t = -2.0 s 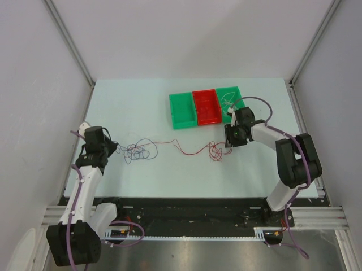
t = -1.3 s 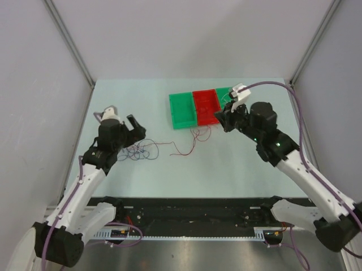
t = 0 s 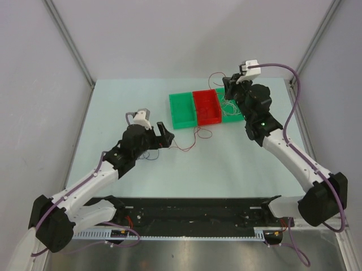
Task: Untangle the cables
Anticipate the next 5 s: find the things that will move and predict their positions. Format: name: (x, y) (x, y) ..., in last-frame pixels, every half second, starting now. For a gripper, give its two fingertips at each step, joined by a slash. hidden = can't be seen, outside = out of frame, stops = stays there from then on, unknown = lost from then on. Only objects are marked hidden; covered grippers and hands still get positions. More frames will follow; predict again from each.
red cable: (197, 117) (197, 120) (196, 126) (195, 130) (195, 130) (201, 129) (236, 124) (270, 120) (268, 104) (226, 83) (209, 84)
robot's left gripper: (156, 136)/(173, 135) (151, 145)/(169, 142) (148, 149)/(165, 144) (146, 150)/(164, 145) (151, 152)/(163, 148) (155, 148)/(155, 148) (134, 143)/(134, 143) (118, 143)/(118, 143) (119, 143)/(119, 143) (123, 143)/(123, 143) (124, 142)/(124, 142)
robot's right gripper: (224, 78)/(224, 78) (217, 84)/(217, 84) (212, 99)/(212, 99) (193, 110)/(209, 105) (186, 133)/(200, 131) (192, 136)/(197, 136) (235, 118)/(235, 118) (296, 94)/(296, 94) (288, 74)/(288, 74) (236, 48)/(236, 48) (221, 25)/(221, 25)

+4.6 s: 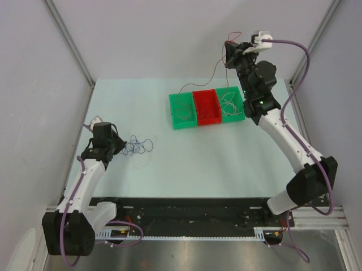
red cable: (213, 77) (208, 87) (203, 97) (200, 105) (201, 107) (201, 107) (201, 107) (201, 107) (201, 107) (202, 106) (206, 105)
robot's left gripper: (123, 143)/(123, 143) (124, 142)/(124, 142) (125, 143)/(125, 143) (126, 142)/(126, 142) (131, 139)/(131, 139) stops
robot's right gripper: (228, 41)/(228, 41) (221, 25)/(221, 25) (215, 57)/(215, 57) (207, 87)/(207, 87) (205, 103)/(206, 103) (200, 102)/(209, 102) (194, 108)/(205, 98) (183, 122)/(186, 110) (189, 121)/(191, 115) (191, 117)/(191, 117) (200, 94)/(200, 94)

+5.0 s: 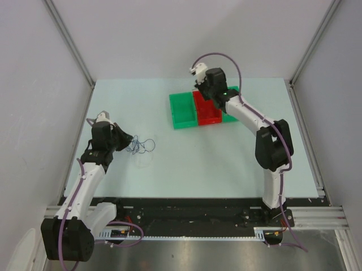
dark blue cable: (140, 145) (143, 143) (150, 138) (166, 135) (177, 134) (161, 129) (141, 128) (141, 139) (148, 148) (150, 157) (147, 163)
dark blue cable: (136, 146) (140, 145) (148, 142) (164, 144) (177, 147) (178, 137) (185, 129) (175, 141) stops
thin white cable: (145, 151) (148, 149) (156, 143) (168, 145) (177, 148) (199, 135) (230, 124) (225, 144) stops
robot's left gripper: (132, 137)/(132, 137) (136, 137)/(136, 137) (155, 122)/(155, 122) (185, 109)/(185, 109) (186, 110)/(186, 110) (164, 104)/(164, 104) (110, 119)/(110, 119) (129, 121)/(129, 121) (164, 138)/(164, 138) (149, 141)/(166, 137) (141, 149)/(158, 142)
robot's right gripper: (203, 91)/(203, 91) (207, 103)/(207, 103) (202, 97)/(219, 92) (193, 133)/(204, 123) (187, 146)/(196, 135) (200, 133)/(200, 133) (282, 118)/(282, 118) (241, 119)/(241, 119) (231, 130)/(244, 130) (187, 149)/(196, 131) (178, 145)/(180, 131)

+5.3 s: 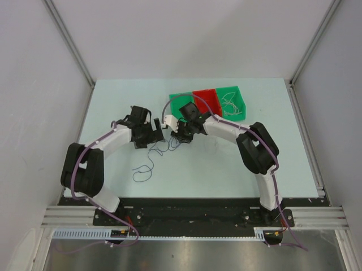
dark blue cable: (147, 163) (147, 163) (147, 163) (147, 159) (147, 131) (144, 138) (146, 147) (147, 148) (152, 147) (164, 124) (176, 100)
dark blue cable: (175, 142) (176, 143) (201, 115) (228, 100) (189, 101) (181, 112) stops
robot's left gripper: (148, 146)/(164, 141) (154, 143)/(168, 139) (165, 144)/(165, 144) (153, 128)/(153, 128) (149, 108)/(149, 108) (153, 128)/(153, 128) (137, 140)/(155, 134) (132, 151)/(148, 144) (143, 144)/(151, 142) (147, 128)/(147, 128) (174, 74)/(174, 74)
robot's right gripper: (180, 142)/(180, 138) (184, 146)/(184, 146) (203, 116)/(203, 116) (235, 104)/(235, 104) (190, 106)/(190, 106) (176, 110)/(189, 104) (192, 114)/(206, 106) (202, 127)/(219, 119) (209, 122)/(226, 115) (217, 121)/(236, 114) (228, 119)/(248, 115)

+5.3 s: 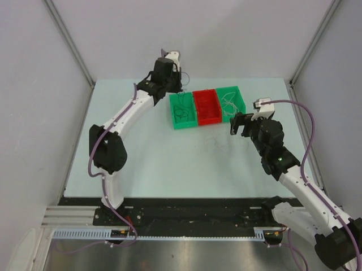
dark blue cable: (183, 86) (185, 104) (184, 112) stops
thin white cable: (225, 144) (225, 144) (225, 144) (225, 144) (222, 144) (223, 123) (226, 100) (233, 95) (229, 97) (224, 99) (227, 101)
robot's left gripper: (182, 85)/(182, 85) (183, 100)/(184, 100) (177, 96)/(195, 101) (161, 100)/(182, 102) (151, 117)/(172, 118) (140, 127)/(160, 124) (143, 132)/(162, 128) stops
robot's right gripper: (231, 118)/(252, 116) (231, 123)/(251, 122) (224, 134)/(242, 135) (217, 141)/(235, 142) (215, 137)/(215, 137) (238, 87)/(238, 87) (241, 70)/(241, 70) (259, 57)/(259, 57) (234, 77)/(234, 77) (234, 97)/(234, 97) (233, 104)/(233, 104)

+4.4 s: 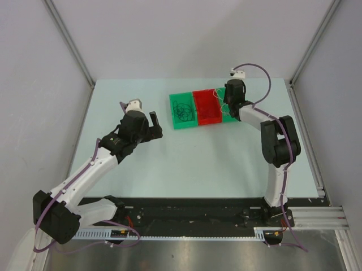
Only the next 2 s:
robot's left gripper: (141, 133)/(160, 129) (141, 133)/(160, 129) (141, 133)/(160, 129) (132, 130)/(151, 123) unknown
robot's right gripper: (230, 94)/(230, 94) (234, 103)/(234, 103) (226, 97)/(239, 98) (257, 92)/(274, 101) unknown

